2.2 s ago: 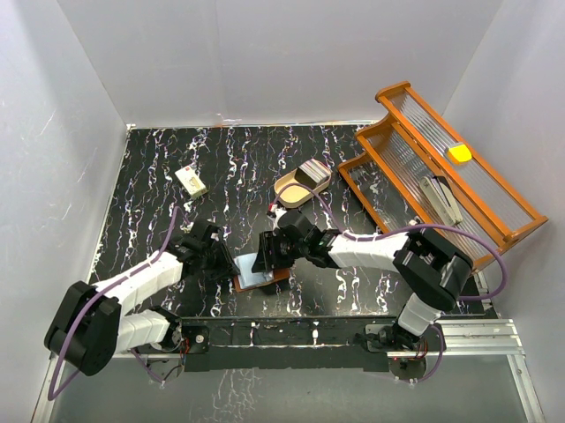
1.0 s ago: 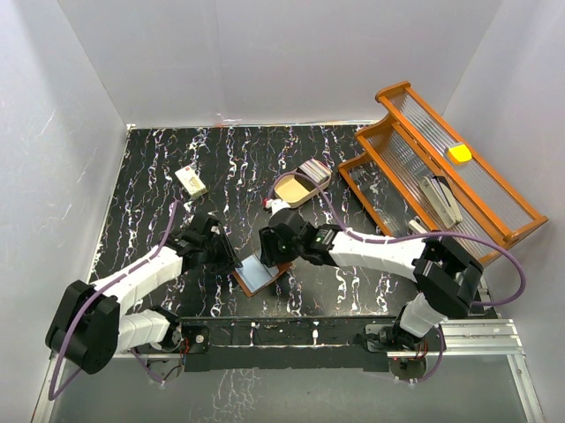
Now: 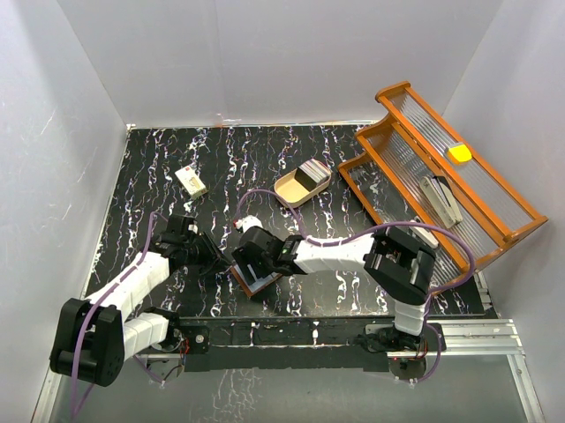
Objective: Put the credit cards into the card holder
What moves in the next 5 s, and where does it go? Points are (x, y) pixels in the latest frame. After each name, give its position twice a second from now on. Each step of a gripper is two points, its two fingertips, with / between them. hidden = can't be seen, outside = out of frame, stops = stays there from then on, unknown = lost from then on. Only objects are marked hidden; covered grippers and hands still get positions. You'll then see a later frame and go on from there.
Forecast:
robot's left gripper: (225, 268)/(230, 263) (229, 266)/(234, 261) (231, 265)/(236, 261) (230, 270)/(235, 266) (231, 269)/(235, 266) (231, 269)/(235, 265) (234, 265)/(237, 263) (232, 270)/(235, 266) (235, 260)/(238, 258) (230, 249)/(237, 244) (234, 260)/(243, 253)
robot's right gripper: (247, 275)/(266, 263) (248, 272)/(263, 263) (247, 272)/(261, 264) (245, 272)/(260, 265) (247, 272)/(260, 265) (249, 266)/(260, 261) (255, 265)/(266, 260) (269, 260)/(281, 254) (278, 268)/(288, 264) (269, 241)/(283, 235) (285, 179)/(301, 171)

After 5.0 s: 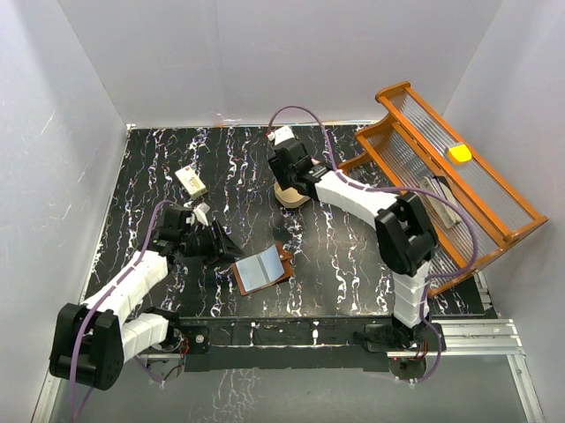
black credit card: hidden hidden (305, 179) (305, 179) (305, 179) (300, 185) (289, 199) (272, 235) (265, 255) (269, 260) (271, 261)
robot's left gripper: (235, 259)/(243, 253) (237, 256)/(246, 251) (237, 257)/(246, 251) (236, 256)/(245, 251) (236, 256)/(245, 250) (231, 264)/(241, 257) (235, 265)/(243, 258) (236, 269)/(243, 263) (239, 269)/(242, 266) stops
robot's right gripper: (286, 178)/(302, 170) (299, 180)/(317, 168) (308, 178)/(320, 170) (309, 176)/(317, 170) (310, 174)/(314, 171) (306, 171)/(308, 170) (292, 196)/(294, 196) (273, 238)/(275, 238) (266, 255)/(267, 254) (272, 258)/(274, 258) (271, 261)/(273, 261)

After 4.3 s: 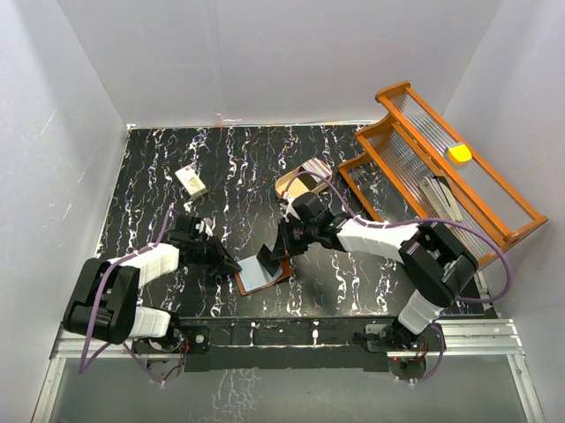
robot's right gripper: (271, 257)/(272, 257) (271, 262)/(273, 262) (276, 260)/(278, 260) (276, 262)/(277, 262) (273, 261)/(275, 261) (273, 262)/(275, 262) (271, 261)/(273, 261) (267, 264)/(269, 265) (266, 263)/(273, 264) (265, 264)/(275, 264) (258, 267)/(267, 266)

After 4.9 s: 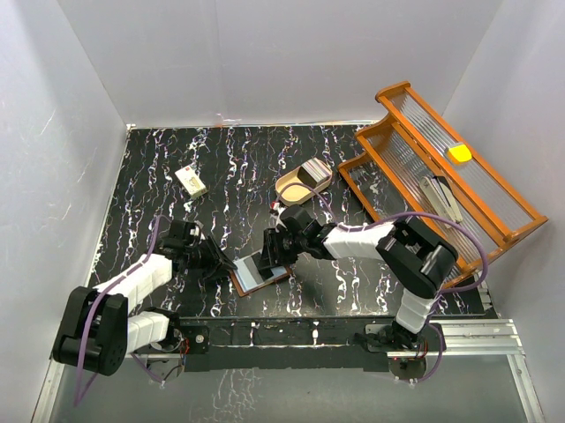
black credit card: (261, 267) (261, 268) (260, 269) (259, 269) (257, 270) (255, 271) (250, 272) stops
robot's left gripper: (230, 273)/(236, 267) (233, 270)/(237, 266) (232, 272)/(236, 268) (232, 272)/(236, 268) (232, 271)/(236, 268) (233, 272)/(236, 268) (234, 271)/(237, 268) (234, 271)/(237, 268) (230, 266)/(236, 260) (216, 247)/(239, 233) (221, 246)/(244, 239)
robot's right gripper: (259, 267)/(268, 266) (254, 270)/(263, 269) (263, 268)/(274, 265) (263, 269)/(273, 267) (259, 270)/(269, 268) (254, 271)/(264, 269) (249, 272)/(258, 269) (249, 271)/(258, 269) (250, 269)/(260, 265) (267, 190)/(281, 186) (291, 175)/(309, 168)

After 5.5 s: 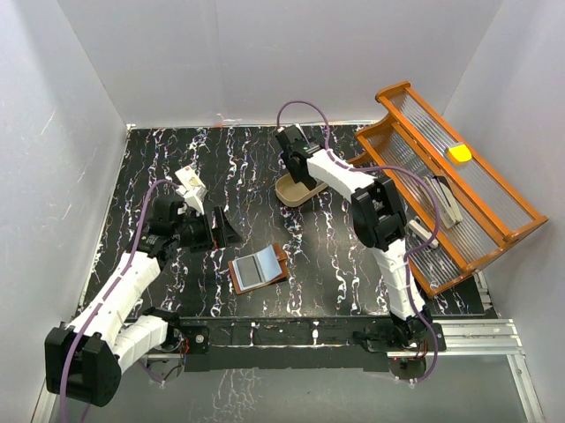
black credit card: (307, 178) (309, 177) (307, 176) (305, 175) (300, 179) (281, 204) (266, 225) (261, 226) (259, 225) (258, 232) (257, 245)
robot's left gripper: (218, 243)/(241, 238) (217, 243)/(241, 238) (217, 244)/(240, 239) (214, 244)/(238, 239) (215, 242)/(236, 237) (230, 236)/(244, 227) (242, 222)/(248, 214) (248, 222)/(250, 215) (250, 222)/(250, 222) (250, 228)/(250, 227) (248, 241)/(248, 241)
robot's right gripper: (306, 176)/(323, 167) (311, 174)/(323, 167) (313, 167)/(318, 165) (307, 174)/(309, 173) (300, 186)/(302, 185) (282, 208)/(284, 207) (271, 224)/(272, 224) (266, 220)/(267, 220) (264, 221)/(265, 221) (267, 232)/(270, 233) (274, 241)/(279, 243)

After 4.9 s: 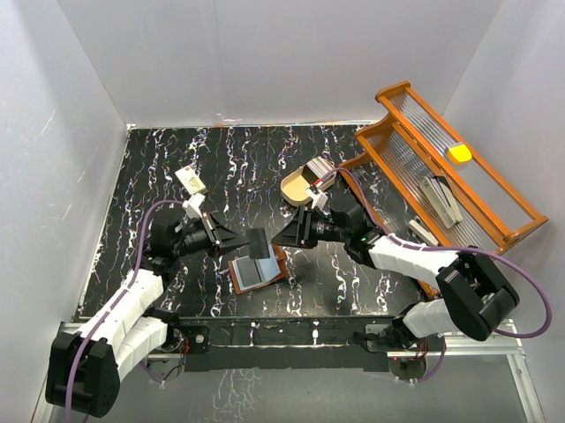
black credit card: (258, 243) (253, 260) (255, 266) stops
robot's left gripper: (248, 239)/(249, 239) (246, 255)/(246, 255) (247, 261)/(247, 261) (246, 268)/(246, 268) stops
robot's right gripper: (272, 239)/(278, 241) (270, 254)/(277, 254) (275, 260)/(280, 259) stops

